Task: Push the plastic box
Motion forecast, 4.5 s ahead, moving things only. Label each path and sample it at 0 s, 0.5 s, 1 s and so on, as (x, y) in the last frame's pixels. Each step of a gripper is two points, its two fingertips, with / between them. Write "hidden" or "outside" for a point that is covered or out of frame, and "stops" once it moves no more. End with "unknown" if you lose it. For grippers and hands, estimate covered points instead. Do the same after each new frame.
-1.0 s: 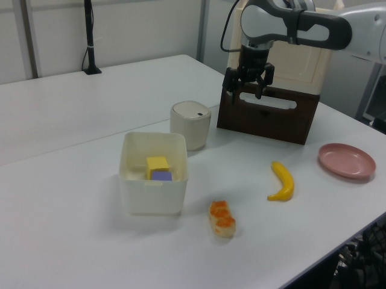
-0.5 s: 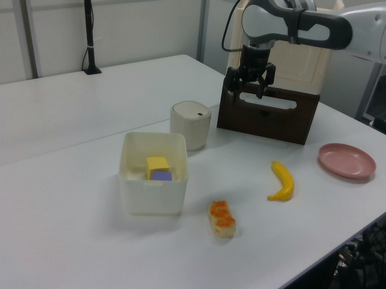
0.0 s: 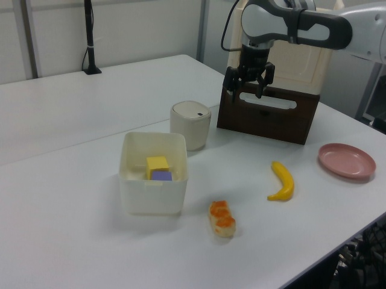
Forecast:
translucent white plastic box: (154, 173) (154, 173) (154, 173) (154, 173) (154, 173) (154, 173) (151, 174) (143, 175) (139, 175) (139, 175)
yellow cube: (157, 168) (157, 168) (157, 168) (157, 168) (157, 168) (157, 168) (151, 168) (145, 169) stops
purple cube: (161, 182) (161, 182) (161, 182) (161, 182) (161, 182) (161, 182) (157, 182) (151, 183) (147, 183) (147, 183)
gripper: (257, 97)/(233, 101) (257, 96)/(234, 101) (250, 98)/(227, 104) (215, 109)/(200, 120) (209, 119)/(209, 134) (202, 138)/(205, 152) (186, 151)/(191, 167) (176, 156)/(179, 174) (198, 134)/(196, 150) (260, 96)/(241, 105)

